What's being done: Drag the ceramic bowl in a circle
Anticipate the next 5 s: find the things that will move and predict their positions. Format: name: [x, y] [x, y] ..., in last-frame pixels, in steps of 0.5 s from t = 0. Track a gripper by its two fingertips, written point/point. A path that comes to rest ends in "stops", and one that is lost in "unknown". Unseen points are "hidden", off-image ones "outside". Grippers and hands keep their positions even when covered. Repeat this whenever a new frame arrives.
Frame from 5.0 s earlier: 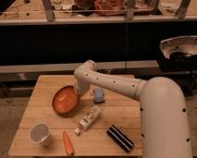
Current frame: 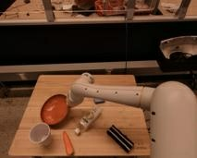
orange ceramic bowl: [55, 110] [55, 110] [54, 109] [54, 109] [53, 109] [53, 109] [52, 109] [52, 109] [51, 109] [52, 107] [57, 103]
robot's right gripper: [69, 108]/[68, 108] [70, 110]/[69, 110] [68, 110]/[66, 110] [66, 110]/[65, 110] [65, 110]/[64, 109] [65, 110]/[64, 110] [66, 109]/[64, 109] [66, 110]/[65, 110] [66, 111]/[65, 110] [66, 108]/[65, 108] [70, 105]/[69, 104]

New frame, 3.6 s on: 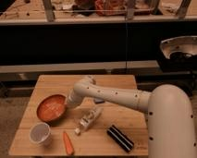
orange ceramic bowl: [52, 109] [51, 109] [52, 106] [57, 104] [61, 106] [62, 109] [58, 110] [62, 101] [66, 97] [67, 101] [61, 106]
robot's right gripper: [66, 110]/[65, 110] [66, 111]/[64, 110] [66, 108]/[65, 108] [72, 103]/[71, 103] [77, 103]/[76, 102] [76, 115]/[75, 114] [72, 115]/[71, 114] [73, 103]/[72, 103] [80, 98]/[79, 98] [83, 107]/[82, 106] [74, 112]/[73, 111]

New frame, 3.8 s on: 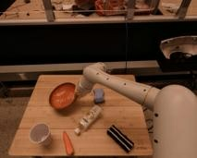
orange ceramic bowl: [63, 96] [70, 99] [63, 104] [57, 106] [58, 98] [68, 95] [64, 99] [56, 105] [55, 107] [65, 104] [74, 101]
robot's right gripper: [77, 98]/[76, 98] [83, 102]/[82, 101] [78, 111]/[77, 110] [70, 108]/[68, 108] [70, 98]/[69, 97] [79, 95]/[78, 95] [85, 106]/[83, 106] [73, 111]/[72, 110] [66, 104]/[65, 104] [77, 98]/[76, 97] [87, 102]/[86, 101]

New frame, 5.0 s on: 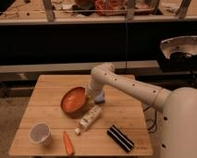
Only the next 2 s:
orange ceramic bowl: [74, 101] [63, 106] [48, 108] [51, 103] [67, 98]
robot's right gripper: [87, 102]/[86, 101] [78, 108]/[77, 107] [61, 108]/[60, 108] [63, 102]/[61, 102] [81, 98]/[80, 98]

